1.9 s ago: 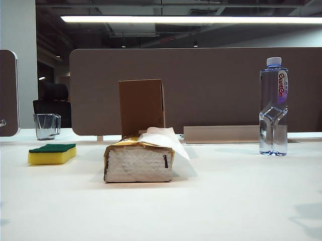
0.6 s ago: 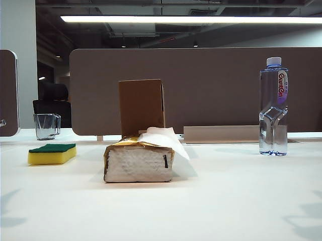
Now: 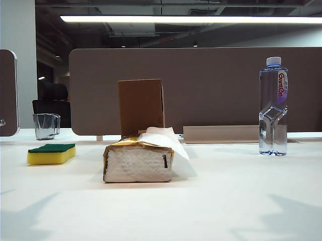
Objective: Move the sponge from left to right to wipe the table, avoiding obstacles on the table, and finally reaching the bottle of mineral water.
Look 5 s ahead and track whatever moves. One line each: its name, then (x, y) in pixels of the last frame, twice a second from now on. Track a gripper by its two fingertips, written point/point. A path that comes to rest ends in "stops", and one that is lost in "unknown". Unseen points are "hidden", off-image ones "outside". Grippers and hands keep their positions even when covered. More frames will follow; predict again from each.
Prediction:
robot's left gripper: outside outside (32, 71)/(65, 54) (28, 109)/(56, 89) (28, 148)/(57, 129) (40, 149)/(68, 133) (41, 156)/(69, 142) (42, 159)/(69, 146) (51, 159)/(72, 150) (55, 158)/(61, 156) (55, 160)/(56, 160)

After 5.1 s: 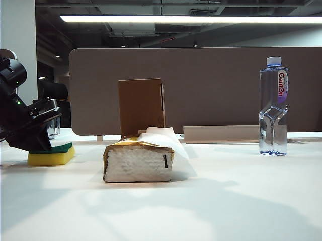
yellow and green sponge: (51, 154) (48, 156) (39, 158) (34, 162) (25, 167) (18, 173) (10, 180) (4, 189) (2, 194) (6, 199) (42, 202)
robot's left gripper: (54, 161)/(55, 161) (50, 163)/(51, 163) (43, 166)/(44, 166) (37, 172)/(38, 172) (26, 176)/(28, 175) (10, 183)/(12, 183) (5, 190)/(7, 189) outside outside outside/(2, 203) (52, 208)/(54, 207)

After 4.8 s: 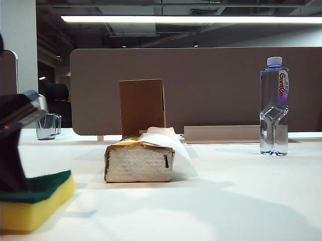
yellow and green sponge: (26, 202) (71, 202) (91, 202) (106, 200) (112, 200) (116, 201) stops
robot's left gripper: (32, 206)/(34, 205) (81, 205)/(83, 204) (101, 205)/(103, 203) (118, 202)/(121, 201) (117, 203)/(123, 199) (113, 200)/(125, 191) (109, 202)/(128, 188) (98, 197)/(125, 178) (43, 179)/(69, 164) (20, 117)/(42, 106) (7, 49)/(26, 34)
robot's right gripper: outside outside outside outside outside outside outside outside outside outside outside/(276, 1)

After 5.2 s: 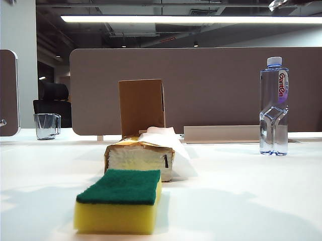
yellow and green sponge: (118, 202) (118, 202) (118, 202) (118, 202) (118, 202) (118, 202) (113, 203) (104, 206) (109, 204) (125, 196) (170, 192)
robot's left gripper: (3, 22)/(21, 5) outside outside outside outside outside outside outside stops
robot's right gripper: outside/(273, 7) (231, 7)/(260, 61) (180, 60)/(218, 110) (142, 133)/(184, 173) (127, 171)/(173, 206) (121, 174)/(164, 206) (123, 183)/(158, 207) (100, 188)/(137, 214) (129, 208)/(137, 213) (136, 213)/(138, 214) (172, 207)/(174, 208)

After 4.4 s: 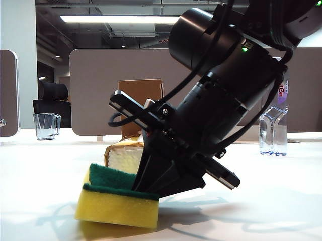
yellow and green sponge: (118, 197) (162, 193) (206, 188) (254, 183) (305, 180) (321, 174) (320, 172) (318, 168) (309, 163) (301, 158) (303, 156)
robot's right gripper: (135, 212)/(137, 213) (166, 208)/(168, 209) (217, 207)/(219, 208) (263, 199)/(265, 200) outside outside outside outside outside (306, 168)/(308, 168) (312, 162)/(314, 163)

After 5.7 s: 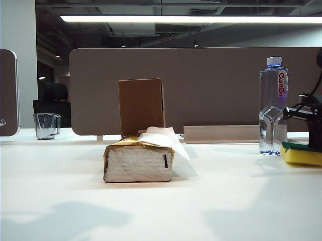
yellow and green sponge: (307, 154) (298, 155) (294, 155) stops
robot's right gripper: (310, 159)/(311, 160) (299, 156)/(310, 160) (292, 144)/(308, 149) (296, 115)/(313, 119) (304, 60)/(320, 65) outside outside outside outside outside outside

